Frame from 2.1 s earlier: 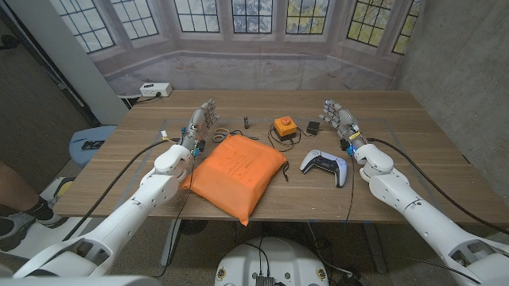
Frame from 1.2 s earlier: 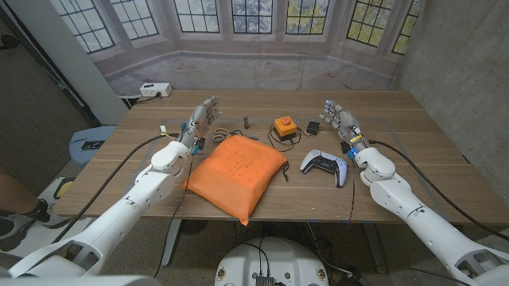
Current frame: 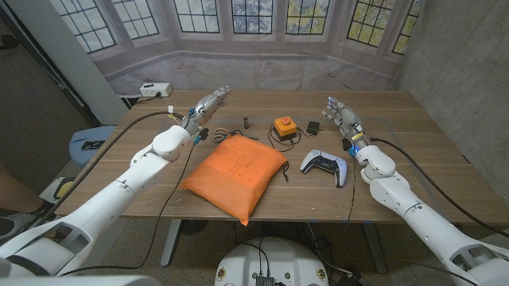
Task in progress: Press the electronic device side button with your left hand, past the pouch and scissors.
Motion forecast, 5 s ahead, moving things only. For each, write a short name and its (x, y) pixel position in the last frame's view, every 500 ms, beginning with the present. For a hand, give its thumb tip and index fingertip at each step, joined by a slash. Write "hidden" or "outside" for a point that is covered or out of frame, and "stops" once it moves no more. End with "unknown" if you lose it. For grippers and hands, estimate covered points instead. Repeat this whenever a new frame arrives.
left robot hand: (227, 103)/(229, 87) (231, 100)/(235, 86) (241, 92)/(243, 83) (253, 88)/(255, 80) (259, 89)/(262, 81) (266, 91)/(268, 82) (272, 93)/(274, 84) (277, 97)/(278, 89) (282, 101)/(282, 94) (285, 105)/(284, 99) (286, 106)/(283, 102)
right robot hand: (322, 112)/(328, 98) (321, 110)/(328, 97) (322, 110)/(328, 96) (324, 108)/(332, 95) (326, 108)/(333, 94) (327, 107)/(334, 93) (329, 108)/(336, 95) (330, 109)/(337, 95) stops

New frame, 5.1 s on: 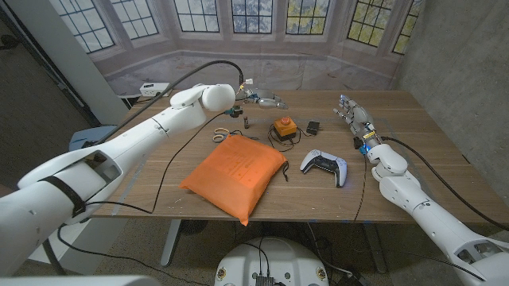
left robot hand: (286, 106)/(282, 102) (287, 106)/(282, 106) (288, 106)/(282, 109) (288, 107)/(282, 111) (288, 109)/(282, 113) (290, 110)/(283, 115) (291, 112)/(284, 118) stops
right robot hand: (333, 110)/(341, 96) (334, 110)/(342, 96) (335, 110)/(343, 96) (335, 110)/(343, 96) (335, 110)/(344, 97) (337, 110)/(346, 98) (338, 111)/(347, 98) (340, 111)/(349, 98) (341, 111)/(350, 98) stops

